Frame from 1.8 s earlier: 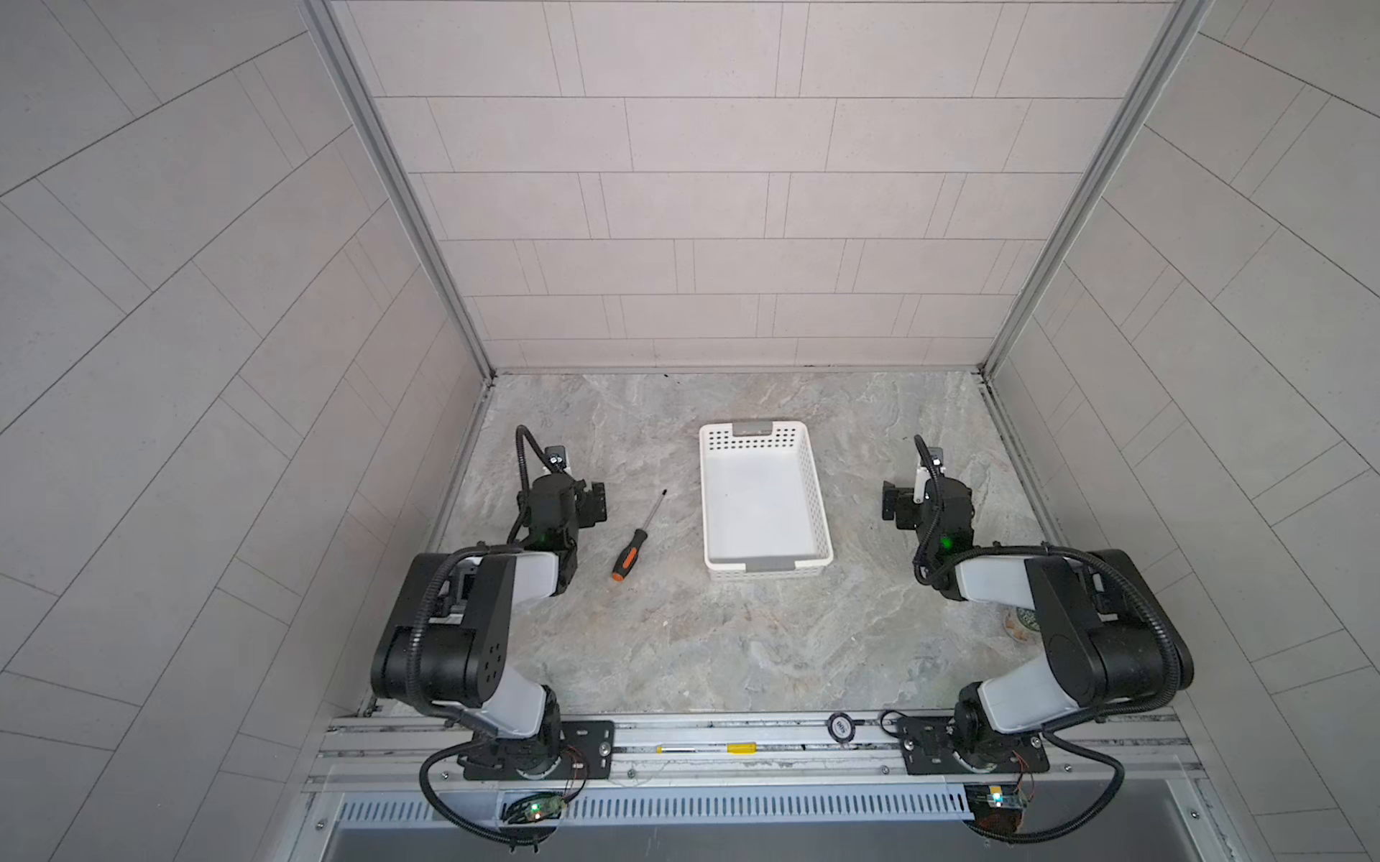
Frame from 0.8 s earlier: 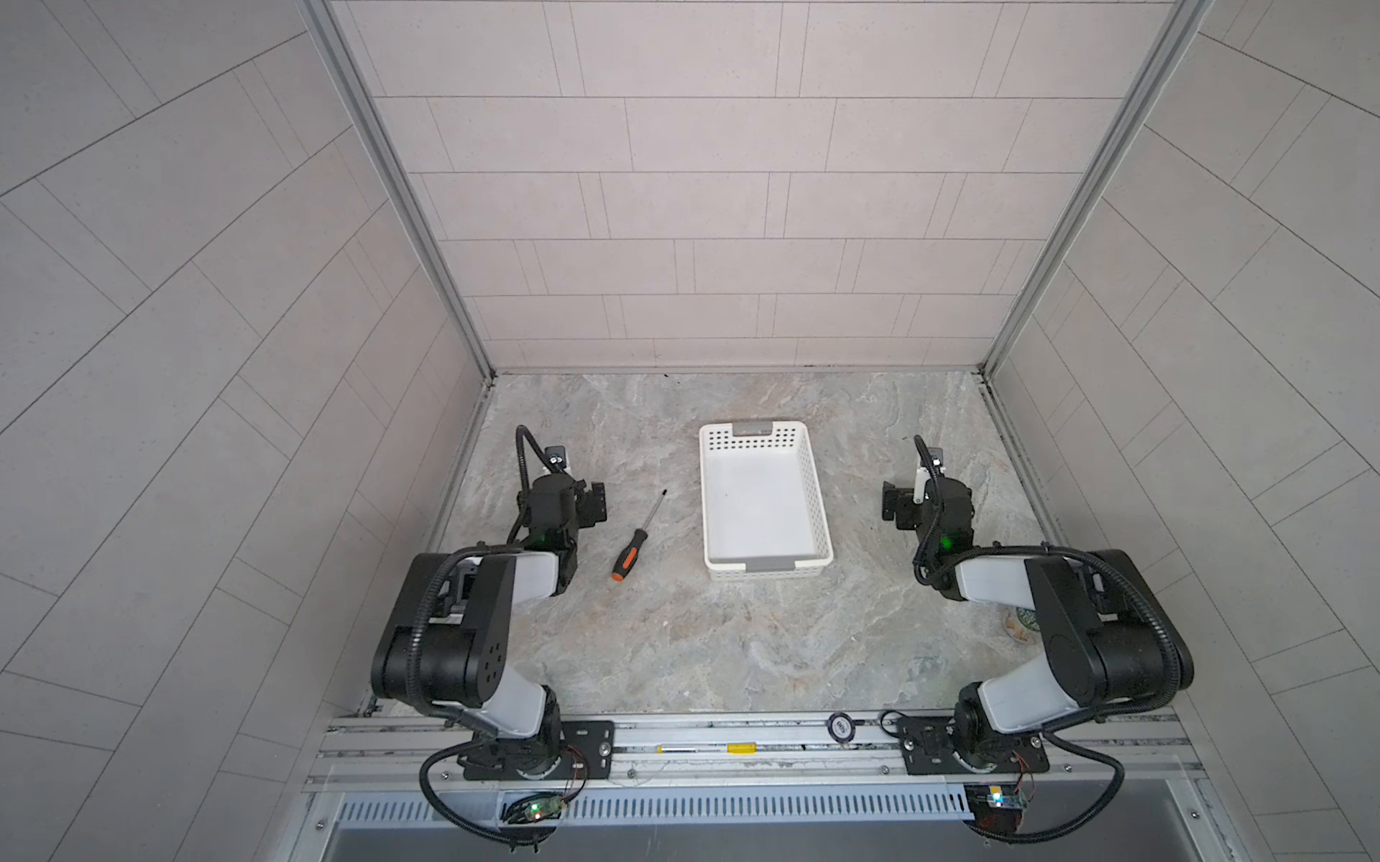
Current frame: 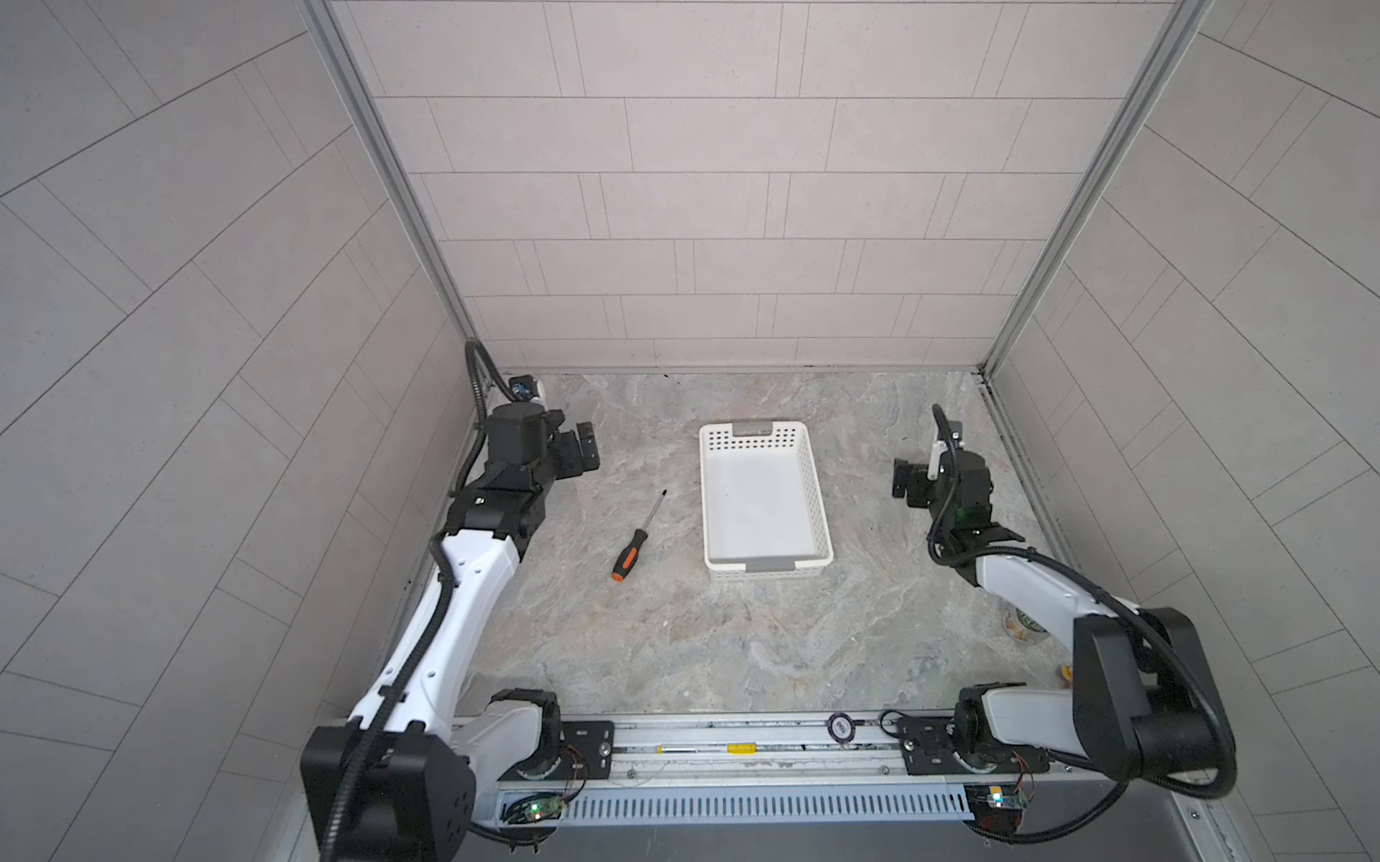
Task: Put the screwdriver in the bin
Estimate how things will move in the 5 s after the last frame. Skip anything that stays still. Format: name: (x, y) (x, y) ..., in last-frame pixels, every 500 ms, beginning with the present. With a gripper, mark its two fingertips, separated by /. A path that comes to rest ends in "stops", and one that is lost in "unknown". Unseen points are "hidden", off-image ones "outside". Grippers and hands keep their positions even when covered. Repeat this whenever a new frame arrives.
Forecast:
orange and black screwdriver: (638, 537) (638, 537) (638, 537) (638, 537) (638, 537) (638, 537) (638, 539) (634, 538) (636, 535) (706, 505) (753, 496)
left gripper: (591, 437)/(530, 437) (634, 483)/(577, 481) (650, 513)/(596, 508) (655, 533)/(602, 525) (658, 547)/(611, 537) (656, 552)/(617, 542) (649, 550)/(625, 546) (641, 547)/(626, 545) (643, 543)/(628, 541) (710, 516)/(695, 510) (758, 506)/(742, 500)
right gripper: (897, 468)/(951, 470) (876, 469)/(927, 465) (874, 498)/(921, 490) (872, 520)/(918, 510) (873, 520)/(917, 509) (873, 517)/(917, 506) (872, 521)/(918, 510) (876, 529)/(921, 517) (880, 539)/(928, 527) (888, 550)/(937, 539) (896, 567)/(946, 556)

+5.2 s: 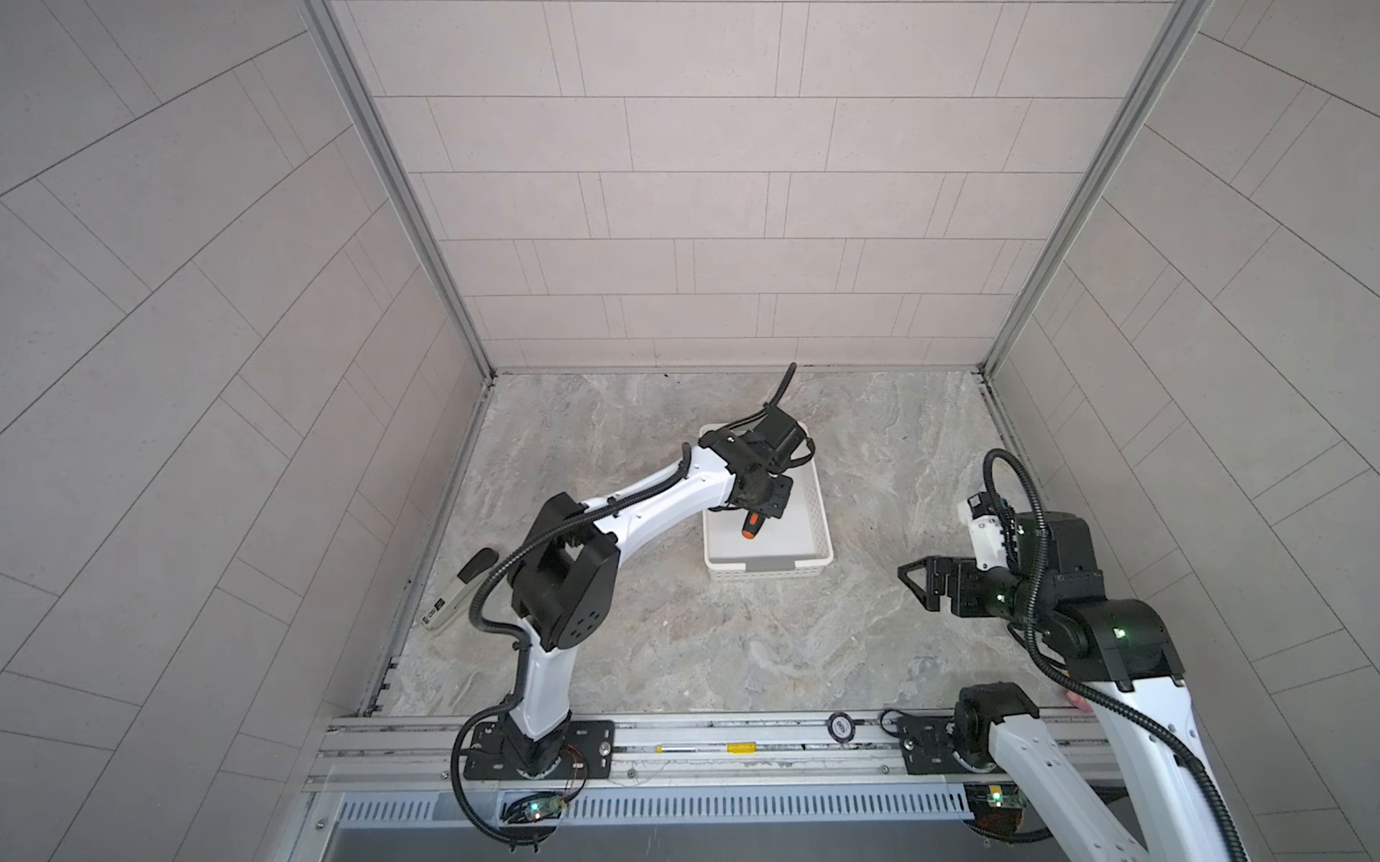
left gripper: (770, 506)/(755, 500) (772, 514)/(755, 504) (775, 522)/(755, 509) (778, 510)/(742, 491) (771, 466)/(725, 451) (779, 452)/(728, 439) (764, 440)/(709, 430) (681, 470)/(625, 461) (620, 495)/(558, 493) (598, 496)/(539, 496) (603, 497)/(547, 497)
right gripper: (899, 573)/(949, 562) (903, 576)/(953, 567) (906, 578)/(957, 571) (909, 579)/(960, 573) (911, 578)/(961, 573) (916, 583)/(968, 579) (920, 584)/(974, 582) (917, 562)/(975, 562) (911, 511)/(971, 512) (904, 504)/(962, 507) (887, 495)/(942, 497)

